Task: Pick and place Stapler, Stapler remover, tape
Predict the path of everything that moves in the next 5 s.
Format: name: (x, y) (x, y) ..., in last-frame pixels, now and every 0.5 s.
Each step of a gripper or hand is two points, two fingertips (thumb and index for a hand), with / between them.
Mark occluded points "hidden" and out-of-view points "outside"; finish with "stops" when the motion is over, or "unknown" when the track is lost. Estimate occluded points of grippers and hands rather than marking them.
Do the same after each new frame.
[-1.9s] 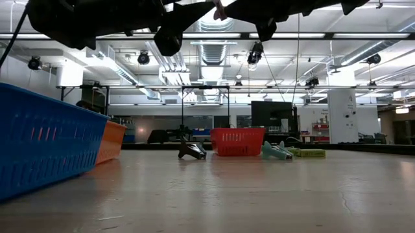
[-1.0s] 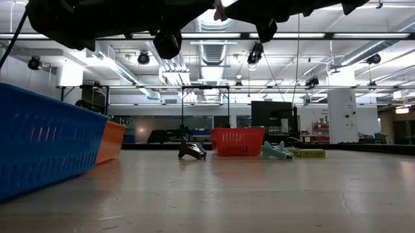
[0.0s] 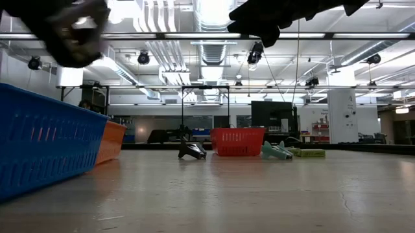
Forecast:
pink staple remover: (79, 25) (27, 83) hidden hidden hidden hidden hidden hidden hidden hidden hidden
teal staple remover: (276, 151) (276, 151) (276, 151) (276, 151) (276, 151) (277, 151) (278, 151) (270, 140) (243, 105) (223, 69) (211, 48)
robot's left gripper: outside outside (13, 80)/(6, 70) outside outside outside outside outside outside outside (182, 26)/(181, 22)
robot's right gripper: (230, 20)/(229, 30) (229, 23)/(228, 30) (230, 24)/(229, 32) (242, 71)/(245, 76) (268, 123)/(271, 125) (281, 143)/(285, 145) (284, 148)/(286, 149) (274, 139)/(274, 139) (245, 100)/(245, 100) (226, 60)/(226, 60) (213, 40)/(213, 40)

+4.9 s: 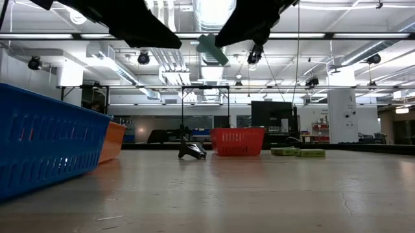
teal staple remover: (211, 49) (209, 46) (207, 42) (201, 45) (163, 53) (80, 60) hidden hidden hidden hidden hidden
robot's left gripper: (180, 24)/(179, 19) (195, 22)/(195, 17) (199, 22)/(199, 21) (196, 25)/(196, 25) (174, 26)/(174, 26) outside outside (14, 58)/outside outside outside outside
robot's right gripper: (217, 45)/(217, 45) (211, 39)/(211, 39) (211, 39)/(211, 39) (212, 41)/(212, 41) (211, 36)/(213, 41) (211, 36)/(213, 43) (212, 48)/(214, 54) (211, 69)/(215, 73) (197, 72)/(201, 76) (180, 105)/(185, 106) (176, 138)/(182, 136)

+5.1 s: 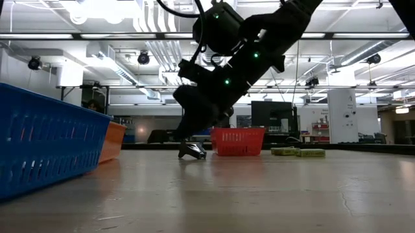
black staple remover: (192, 151) (192, 151) (188, 146) (193, 105) (206, 57) (215, 21) (214, 5) stops
robot's right gripper: (177, 138)/(182, 136) (185, 144)/(188, 143) (185, 138)/(185, 138) (186, 100)/(186, 100) (211, 49)/(211, 49) (214, 6)/(214, 6) outside outside stops

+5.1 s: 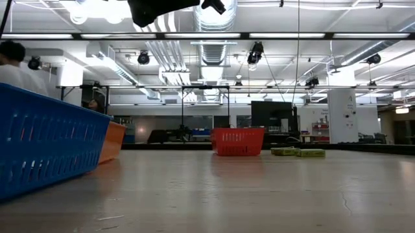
black staple remover: (213, 3) (213, 3) (195, 4) (107, 9) (19, 14) hidden hidden hidden hidden hidden hidden
robot's left gripper: outside outside outside outside outside outside outside outside (21, 116)/(8, 118) (30, 127)/(14, 132) (20, 138)/(13, 140)

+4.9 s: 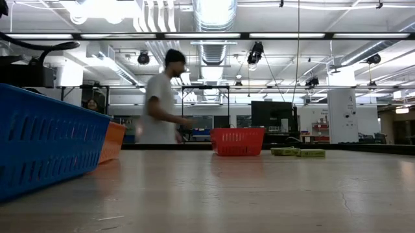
green tape roll: hidden hidden (77, 64) hidden hidden hidden hidden hidden (200, 2) (213, 23) (224, 75)
hand on the right: (194, 120)/(196, 124) outside (401, 129)/(405, 134) outside outside outside outside outside outside outside outside
robot's left gripper: (23, 137)/(11, 141) (0, 129)/outside (75, 46)/(73, 45) outside outside outside outside outside outside outside outside
robot's right gripper: outside outside outside outside outside outside outside outside outside (218, 9)/(220, 9) (233, 75)/(235, 75)

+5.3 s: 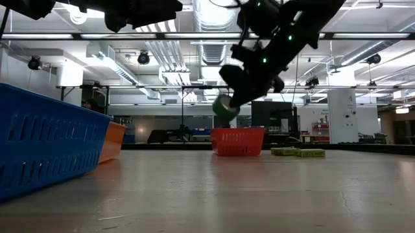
green tape roll: (226, 108) (230, 124) (230, 132) stops
robot's right gripper: (232, 105)/(234, 104) (237, 122)/(240, 122) (238, 125)/(243, 125) (232, 122)/(240, 124) (246, 111)/(250, 113) (301, 141)/(299, 137) (317, 141)/(311, 135) (316, 150)/(310, 146) (316, 160)/(311, 157) (312, 157)/(310, 156) (305, 145)/(302, 145)

